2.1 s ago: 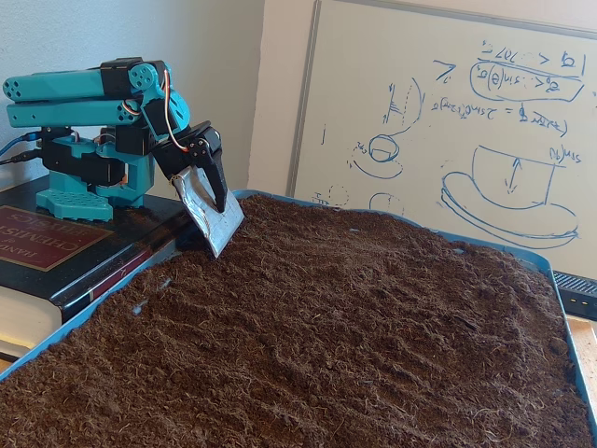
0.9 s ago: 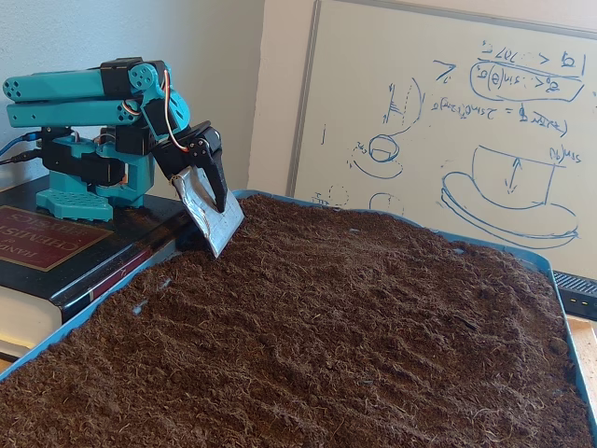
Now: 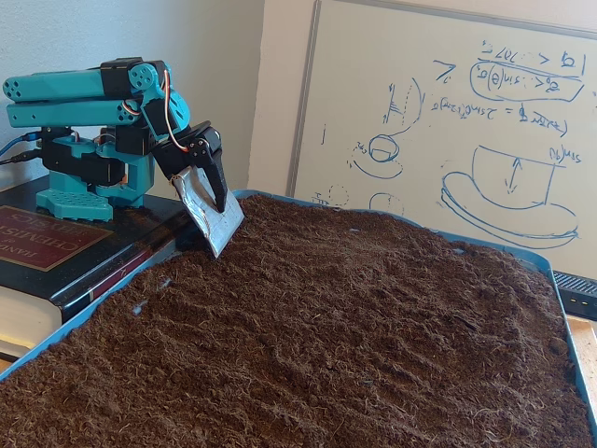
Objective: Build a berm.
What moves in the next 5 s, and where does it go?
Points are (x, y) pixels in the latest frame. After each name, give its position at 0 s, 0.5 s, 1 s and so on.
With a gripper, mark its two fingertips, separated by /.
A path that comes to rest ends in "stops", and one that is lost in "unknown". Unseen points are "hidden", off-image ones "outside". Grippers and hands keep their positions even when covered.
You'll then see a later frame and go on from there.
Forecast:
silver scoop blade: (208, 211) (208, 211) (208, 211) (208, 200) (218, 172) (232, 185) (247, 210) (268, 228) (313, 231) (347, 204) (306, 208)
black robot gripper: (222, 212)/(213, 215) (222, 212)/(213, 215) (222, 212)/(213, 215) (222, 202)/(213, 205) (228, 180)/(219, 180) (240, 195)/(231, 194) (254, 220)/(245, 217) (273, 241)/(264, 236) (319, 244)/(310, 240) (357, 214)/(347, 213) (316, 216)/(306, 214)

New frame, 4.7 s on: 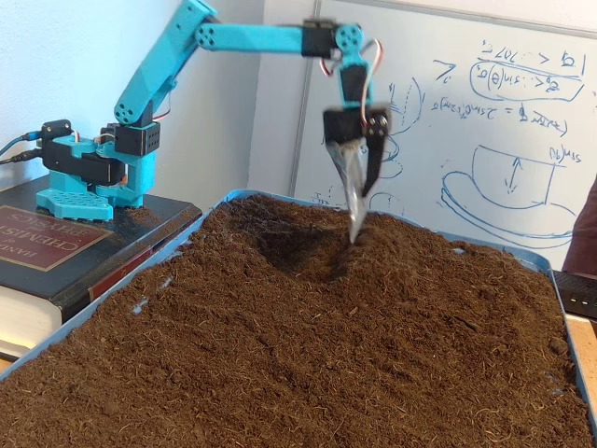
silver scoop blade: (351, 189) (277, 221) (235, 254) (269, 274) (321, 252) (308, 192) (235, 206) (193, 270) (227, 287) (284, 250) (277, 204)
black robot gripper: (363, 197)/(353, 197) (285, 228)/(276, 226) (243, 268)/(234, 263) (288, 288)/(273, 285) (336, 263)/(324, 261) (319, 204)/(308, 201) (244, 217)/(234, 213) (205, 281)/(194, 277) (242, 301)/(229, 297) (298, 269)/(286, 265) (288, 214)/(278, 212)

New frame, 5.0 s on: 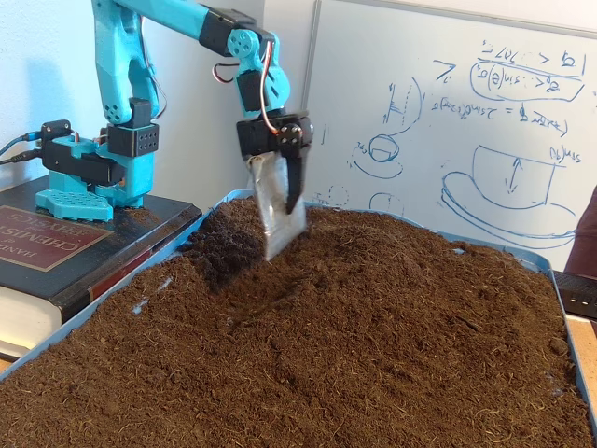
silver scoop blade: (277, 204) (227, 232) (280, 234) (298, 211) (266, 190) (261, 228) (297, 235) (310, 215) (280, 222) (235, 249) (190, 277)
black robot gripper: (288, 214)/(278, 212) (236, 240)/(226, 236) (292, 247)/(281, 244) (309, 224)/(298, 221) (274, 200)/(265, 196) (270, 235)/(260, 232) (311, 241)/(299, 241) (322, 221)/(311, 221) (289, 230)/(279, 227) (246, 261)/(235, 257) (202, 292)/(190, 287)

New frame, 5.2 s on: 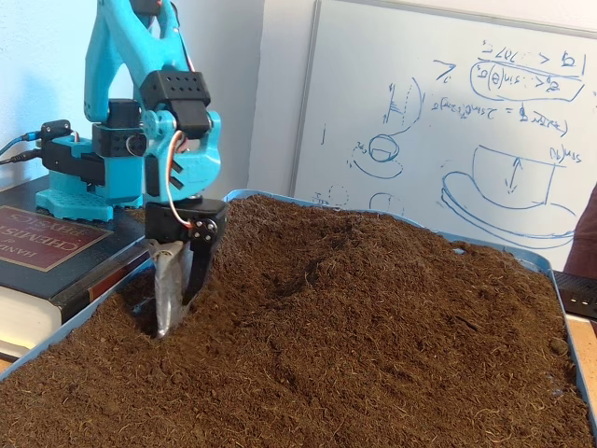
silver scoop blade: (172, 287) (242, 282) (271, 259) (262, 259) (246, 266) (245, 270) (297, 262) (332, 239) (383, 212) (464, 190) (465, 287)
black robot gripper: (185, 304)/(173, 299) (257, 300)/(245, 296) (282, 273)/(271, 269) (271, 269)/(261, 265) (254, 273)/(245, 269) (253, 277)/(244, 272) (309, 273)/(298, 270) (346, 249)/(335, 248) (396, 214)/(386, 216) (477, 186)/(469, 192) (479, 283)/(471, 289)

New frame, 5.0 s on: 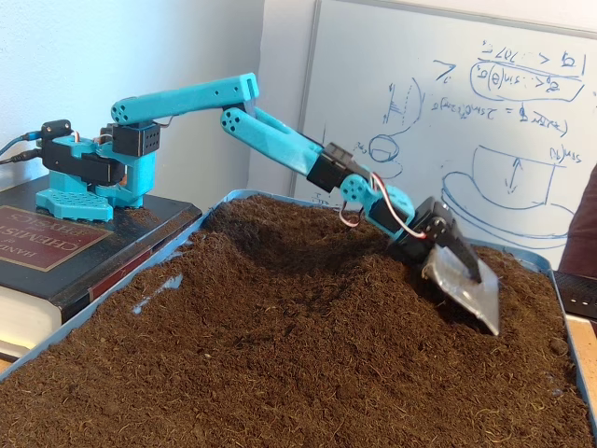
silver scoop blade: (465, 287) (439, 288) (409, 277) (396, 262) (405, 257) (429, 260) (443, 260) (421, 248) (400, 237) (419, 241) (478, 290)
black robot gripper: (479, 283)/(471, 289) (452, 290)/(443, 294) (422, 282)/(411, 283) (408, 271)/(397, 270) (416, 264)/(406, 265) (439, 261)/(430, 264) (454, 257)/(445, 262) (434, 248)/(424, 252) (414, 240)/(403, 242) (434, 243)/(423, 247) (493, 287)/(482, 292)

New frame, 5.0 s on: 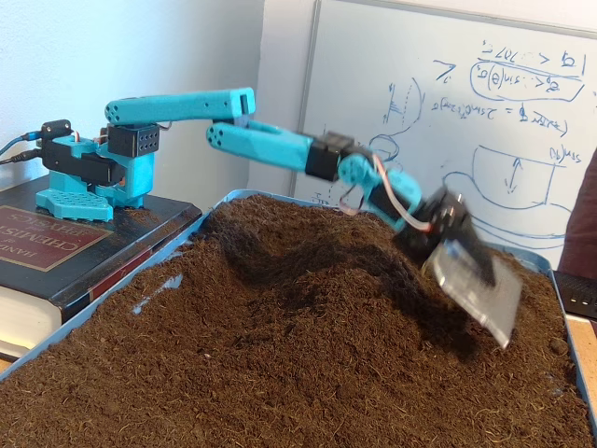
silver scoop blade: (478, 290) (428, 318) (385, 290) (386, 206) (346, 156) (388, 262) (398, 313) (402, 335) (404, 350) (406, 365) (368, 337)
black robot gripper: (493, 287)/(482, 292) (443, 321)/(432, 323) (396, 301)/(386, 299) (397, 215)/(387, 214) (362, 168)/(351, 167) (409, 268)/(396, 271) (416, 318)/(403, 318) (419, 340)/(407, 339) (421, 354)/(409, 354) (424, 368)/(411, 369) (380, 345)/(369, 342)

